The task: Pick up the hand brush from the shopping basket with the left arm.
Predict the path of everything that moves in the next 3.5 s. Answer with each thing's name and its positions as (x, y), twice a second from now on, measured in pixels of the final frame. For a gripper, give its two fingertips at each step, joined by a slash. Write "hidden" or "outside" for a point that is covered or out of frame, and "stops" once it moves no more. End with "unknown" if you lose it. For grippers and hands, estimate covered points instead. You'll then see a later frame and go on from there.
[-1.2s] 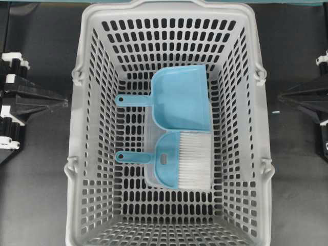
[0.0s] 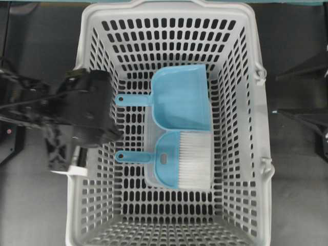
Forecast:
blue hand brush: (175, 159) (175, 159) (175, 159) (175, 159) (175, 159) (178, 159) (181, 159) (183, 158)
left gripper: (92, 108)/(85, 156) (116, 113)/(112, 164) (127, 120)/(125, 168) (129, 128)/(128, 170) (132, 136)/(132, 173) (131, 141)/(131, 169) (129, 145)/(129, 163) (128, 149)/(128, 158)
right gripper: (276, 78)/(278, 112) (284, 75)/(287, 108) (287, 75)/(289, 108) (286, 76)/(288, 109) (285, 78)/(287, 111) stops

